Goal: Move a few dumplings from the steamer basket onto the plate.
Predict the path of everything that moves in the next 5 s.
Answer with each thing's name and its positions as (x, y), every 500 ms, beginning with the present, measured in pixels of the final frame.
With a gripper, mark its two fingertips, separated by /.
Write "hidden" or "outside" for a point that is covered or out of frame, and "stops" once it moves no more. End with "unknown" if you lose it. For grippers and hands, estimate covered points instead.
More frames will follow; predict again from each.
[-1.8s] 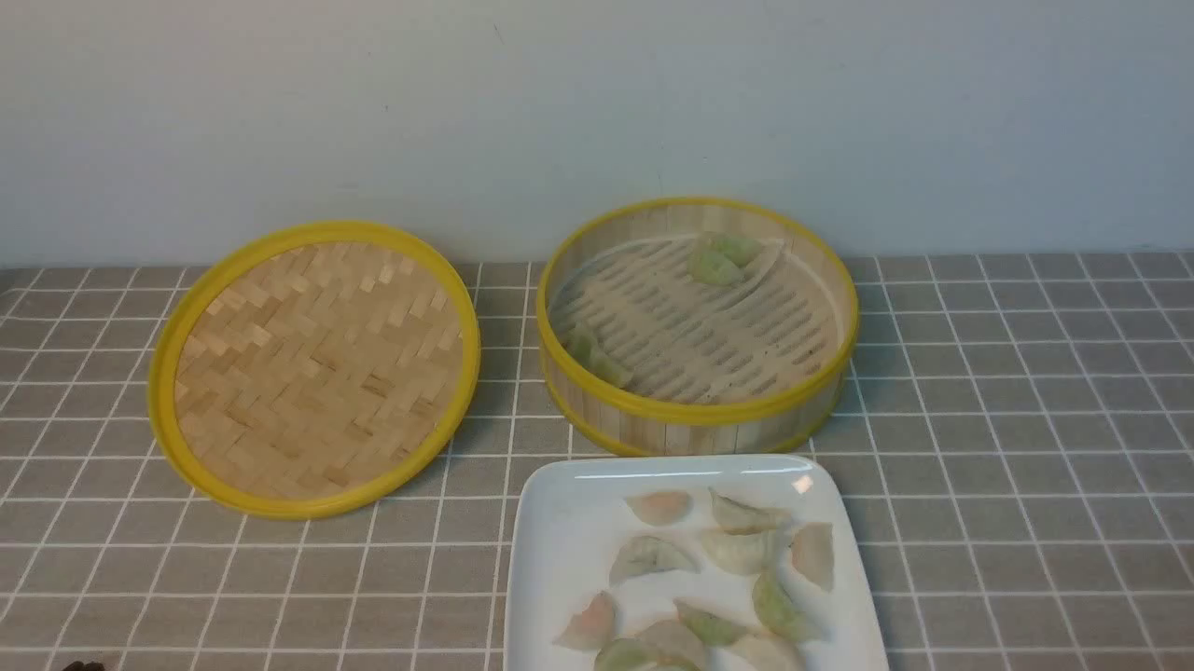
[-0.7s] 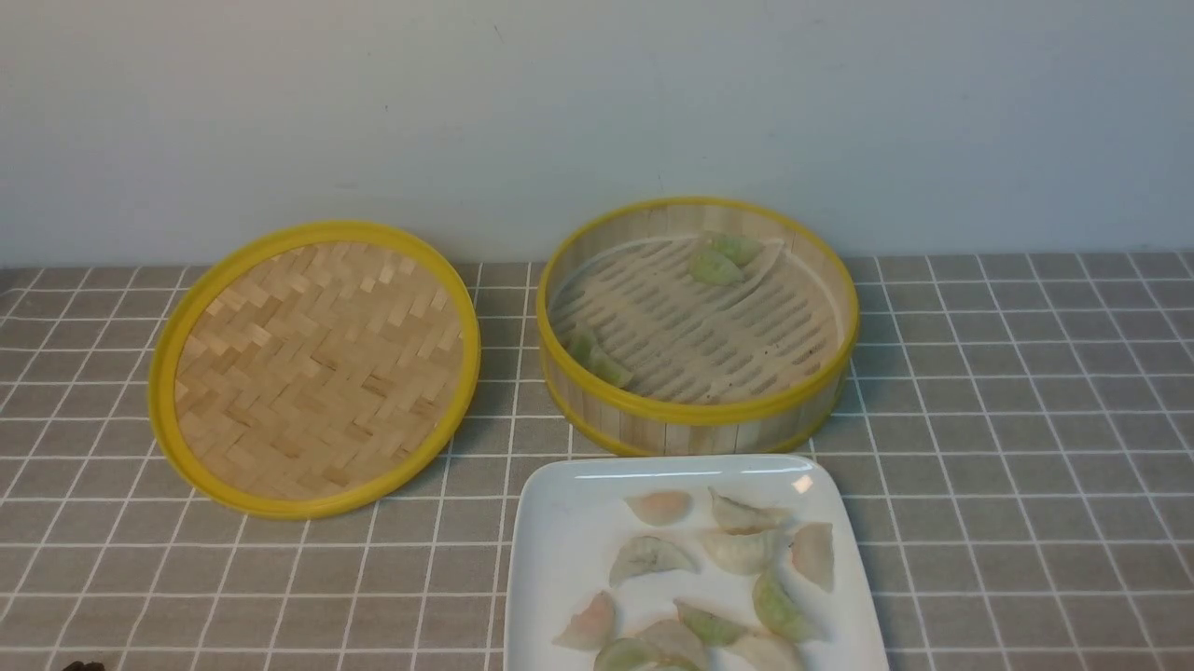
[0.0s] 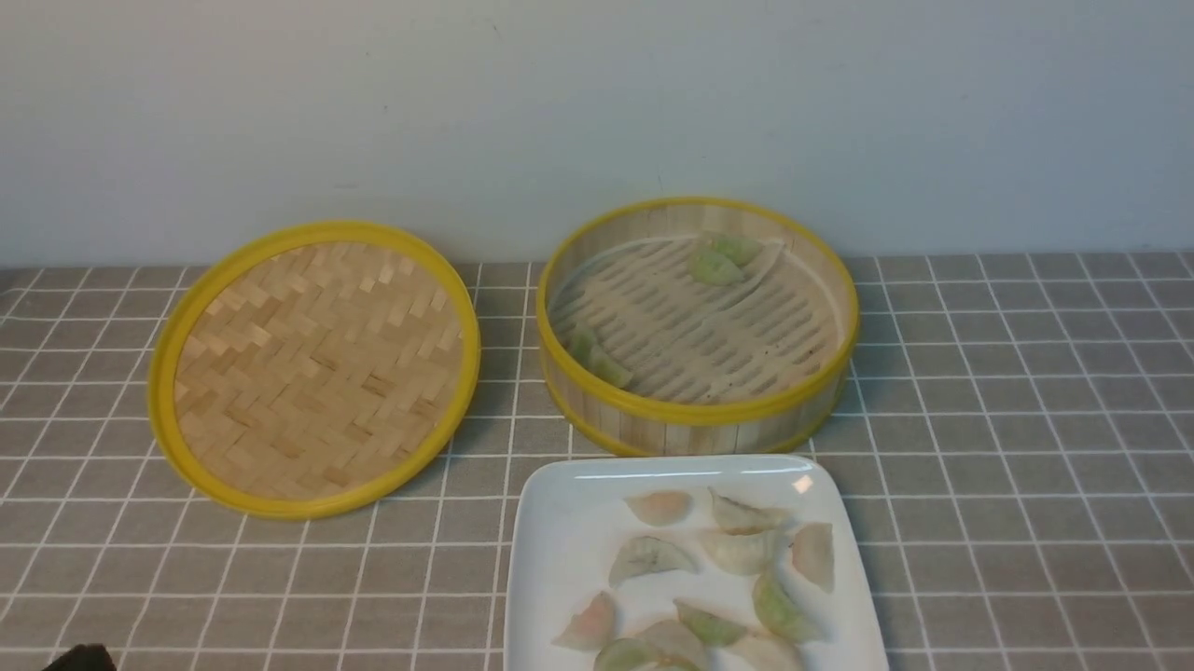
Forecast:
green dumpling: (582, 349) (582, 349) (582, 349) (582, 349) (582, 349) (582, 349) (587, 347) (602, 305) (621, 312) (637, 561) (646, 593)
robot's left gripper: (106, 669)/(106, 669) outside (233, 309)/(233, 309) (529, 247)/(529, 247) (595, 307)/(599, 309) (571, 314)/(614, 337) (586, 343)/(610, 354) (599, 278)/(619, 287) (629, 320)/(653, 330) (652, 546)/(673, 562) (664, 382)/(727, 426)

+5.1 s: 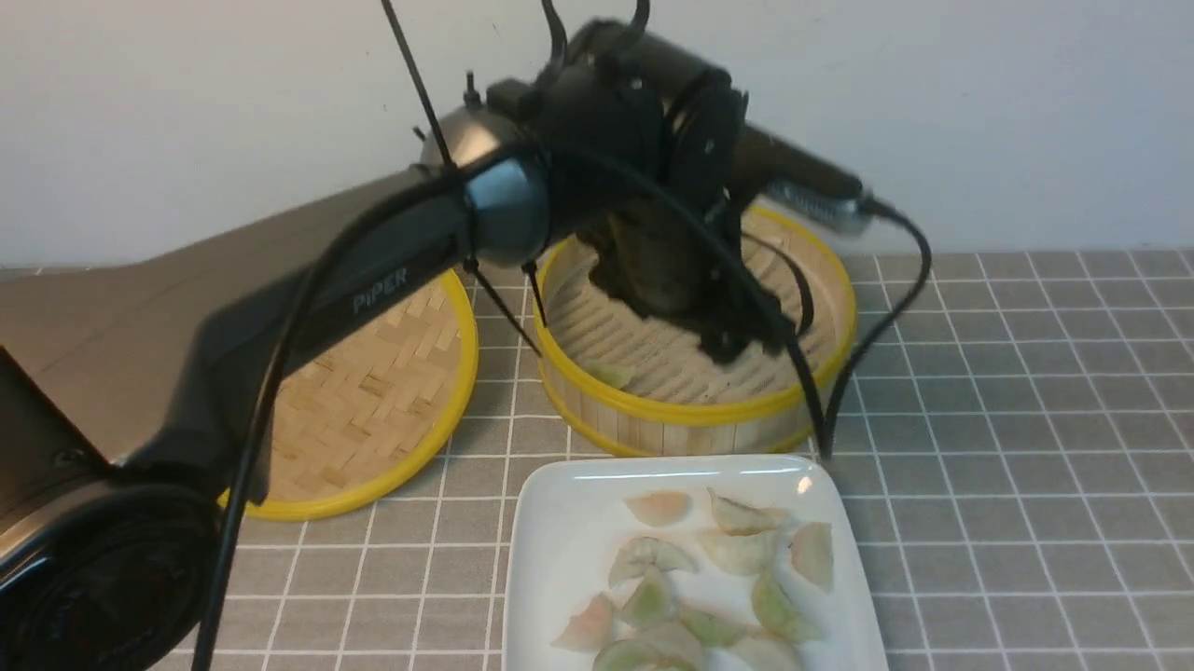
green dumpling: (608, 376) (608, 376) (607, 375) (604, 390) (601, 408) (597, 504) (595, 561) stops
robot's left gripper: (658, 313)/(722, 354) (594, 341)/(654, 367) (588, 368)/(639, 394) (624, 302)/(642, 311) (594, 406)/(616, 414) (563, 513)/(624, 540) (581, 367)/(581, 367) (420, 339)/(420, 339) (328, 295)/(328, 295) (317, 291)/(317, 291) (317, 291)/(317, 291)
robot's right gripper: outside outside outside outside outside outside (1093, 289)/(1094, 289) (807, 181)/(810, 180) (713, 248)/(747, 240) (699, 263)/(736, 253) (679, 283)/(705, 275)

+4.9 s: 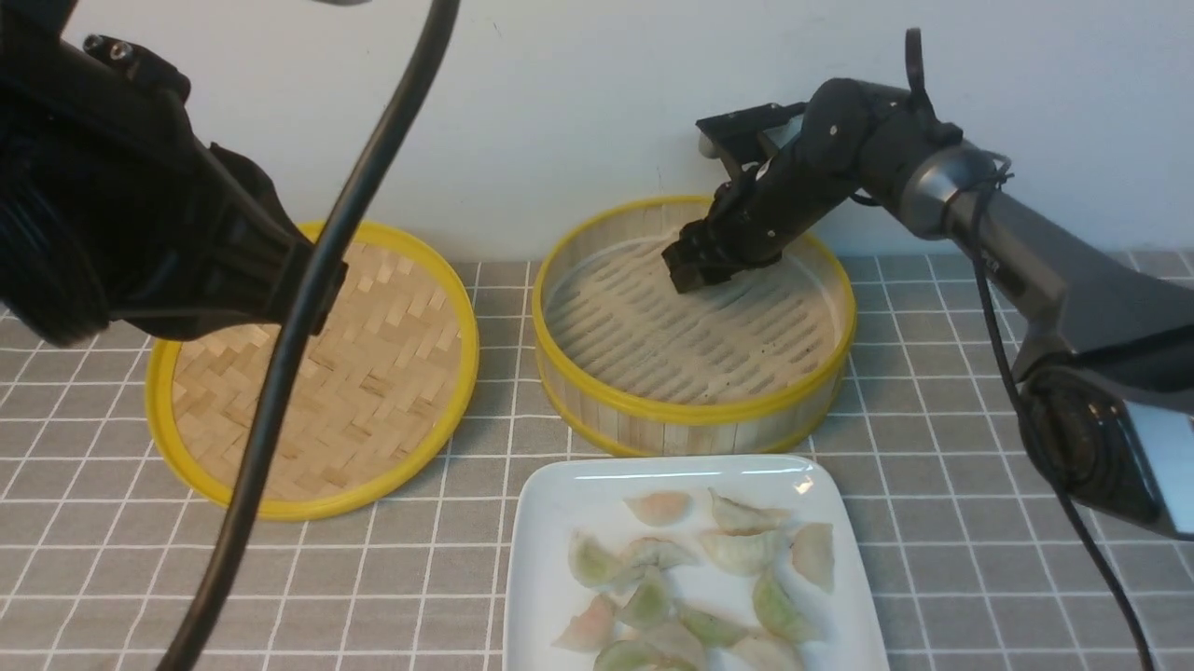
green dumpling: hidden hidden (776, 205) (750, 589) (737, 600) stops
robot's left gripper: (317, 291)/(317, 291) (317, 291)/(317, 291) (316, 291)/(316, 291) (318, 292)/(318, 292) (318, 291)/(318, 291) (319, 292)/(319, 292) (304, 289)/(304, 289) (103, 480)/(103, 480) (88, 531)/(88, 531) (77, 622)/(77, 622) outside
robot's right gripper: (681, 281)/(709, 273) (692, 282)/(710, 277) (749, 209)/(773, 204) (738, 567)/(774, 551) (807, 406)/(835, 392) outside outside stops

